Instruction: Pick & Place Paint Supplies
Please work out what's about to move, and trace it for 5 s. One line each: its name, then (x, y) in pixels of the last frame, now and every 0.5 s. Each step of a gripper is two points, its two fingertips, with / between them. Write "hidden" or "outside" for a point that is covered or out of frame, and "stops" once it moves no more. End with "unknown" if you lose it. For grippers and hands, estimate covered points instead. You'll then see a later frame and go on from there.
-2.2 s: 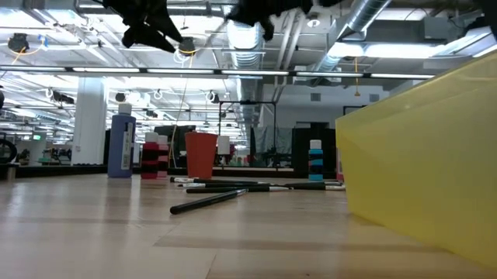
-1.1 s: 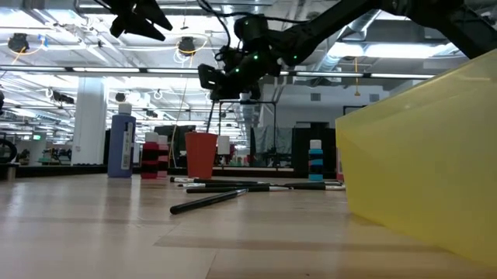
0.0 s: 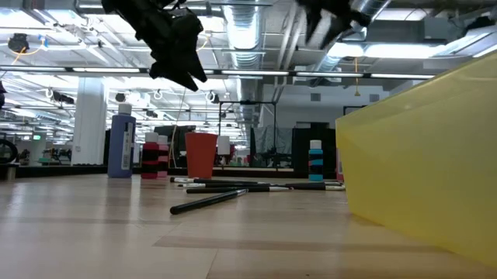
black paintbrush: (320, 184) (320, 184) (320, 184) (320, 184) (320, 184) (320, 184) (320, 184) (320, 184) (320, 179) (303, 149) (258, 106)
robot's left gripper: (198, 89)/(206, 81) (187, 56)/(195, 44) (183, 46)/(190, 32) (183, 46)/(189, 32) (183, 46)/(189, 32) (183, 46)/(189, 32) (183, 45)/(189, 31) (184, 45)/(189, 31) (184, 45)/(189, 32) (184, 45)/(189, 31) (172, 21)/(176, 4)
robot's right gripper: (305, 52)/(319, 56) (318, 136)/(338, 133) (325, 163)/(342, 163) (329, 176)/(346, 176) (330, 177)/(344, 178) (333, 183)/(346, 184) (334, 184)/(343, 185) (337, 185)/(343, 186) (339, 185)/(339, 185) (323, 156)/(323, 156) (254, 90)/(254, 90)

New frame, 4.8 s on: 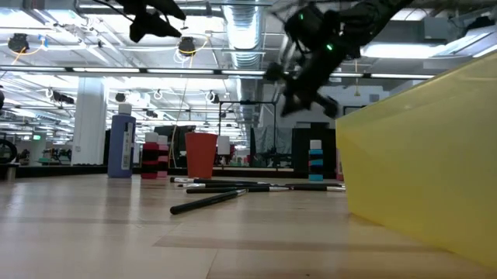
black paintbrush: (278, 113) (227, 94) (209, 107) (206, 115) hidden hidden hidden hidden hidden hidden hidden
robot's left gripper: (180, 34)/(185, 18) (163, 10)/outside (162, 8)/outside (162, 8)/outside (162, 8)/outside (162, 8)/outside (167, 12)/outside (171, 16)/outside (171, 18)/(174, 0) (175, 21)/(178, 4) (175, 21)/(178, 4)
robot's right gripper: (278, 115)/(278, 115) (224, 76)/(224, 76) (208, 87)/(208, 87) (205, 98)/(205, 98) (202, 102)/(207, 103) (244, 69)/(255, 73) (321, 101)/(324, 100) (341, 153)/(338, 152) (358, 175)/(351, 174) (368, 196)/(359, 194) (359, 192)/(359, 192)

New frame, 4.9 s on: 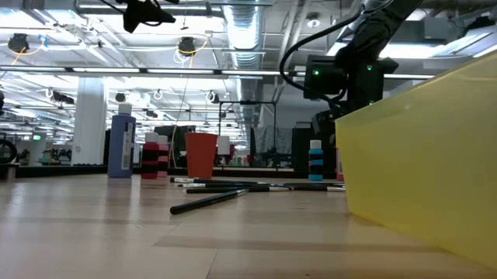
black paintbrush: (320, 184) (320, 157) (255, 91) (227, 76) (207, 65) (218, 75) (228, 84) (208, 97) (212, 105) (207, 118) hidden
robot's left gripper: (175, 21)/(178, 4) (175, 21)/(179, 4) (172, 13)/outside outside outside outside outside outside outside stops
robot's right gripper: (361, 194)/(361, 194) (348, 161)/(348, 161) (277, 106)/(277, 106) (230, 83)/(230, 83) (237, 75)/(237, 75) (257, 79)/(257, 79) (240, 66)/(240, 66) (219, 82)/(219, 82) (221, 90)/(221, 90) (214, 103)/(214, 103) (213, 107)/(214, 108)

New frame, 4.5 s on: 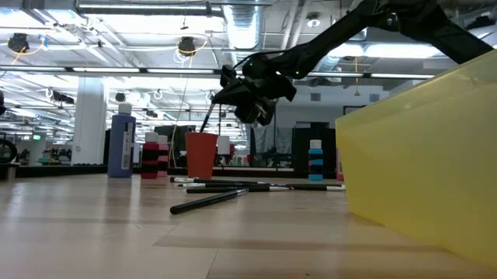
robot's right gripper: (214, 103)/(214, 103) (213, 107)/(214, 108) (205, 96)/(207, 101) (213, 19)/(214, 24) (304, 43)/(307, 48) (360, 87)/(356, 93) (373, 163)/(366, 162) (368, 178)/(358, 176) (383, 195)/(372, 191) (374, 194)/(365, 191) (376, 193)/(375, 193)

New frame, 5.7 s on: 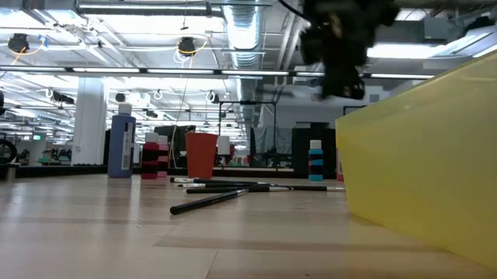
black paintbrush: (298, 95) (228, 43) (215, 76) (207, 99) (207, 107) (208, 113) (210, 118) (210, 116) stops
robot's right gripper: (316, 100)/(316, 100) (242, 30)/(242, 30) (219, 60)/(219, 60) (208, 83)/(208, 83) (207, 96)/(207, 96) (210, 99)/(210, 99) (208, 99)/(208, 99) (206, 98)/(206, 98) (206, 98)/(206, 98) (205, 97)/(205, 97) (201, 100)/(201, 100)

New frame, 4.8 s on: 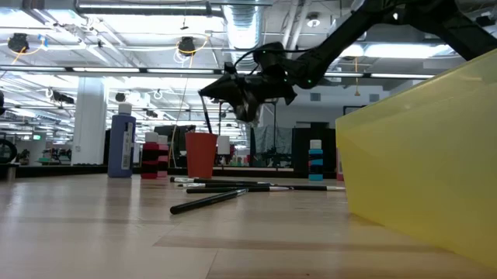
robot's right gripper: (202, 95)/(202, 95) (207, 102)/(207, 102) (202, 86)/(203, 91) outside/(202, 6) outside (309, 98)/(311, 108) (351, 158)/(344, 163) (362, 173)/(356, 177) (351, 163)/(347, 164) (354, 189)/(348, 187) (356, 192)/(351, 191)

